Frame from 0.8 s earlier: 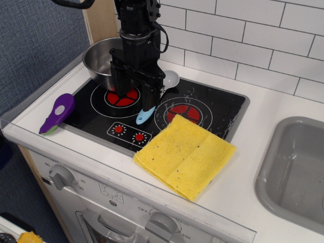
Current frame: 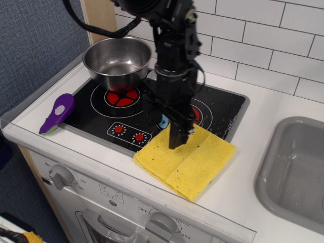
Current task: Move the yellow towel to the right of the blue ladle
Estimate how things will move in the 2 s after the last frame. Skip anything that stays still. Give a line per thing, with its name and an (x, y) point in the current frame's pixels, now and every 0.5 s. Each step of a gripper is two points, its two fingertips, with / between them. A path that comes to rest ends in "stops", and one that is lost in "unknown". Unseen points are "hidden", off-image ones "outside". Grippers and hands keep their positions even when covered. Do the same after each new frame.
yellow towel: (185, 156) (187, 153) (198, 140) (209, 121) (209, 121)
blue-handled grey ladle: (159, 99) (162, 98) (162, 94) (164, 83) (164, 81)
black robot gripper: (151, 125)/(175, 148) (167, 138)/(194, 160) (184, 124)/(212, 140) (196, 106)/(225, 119) (194, 101)/(224, 116)

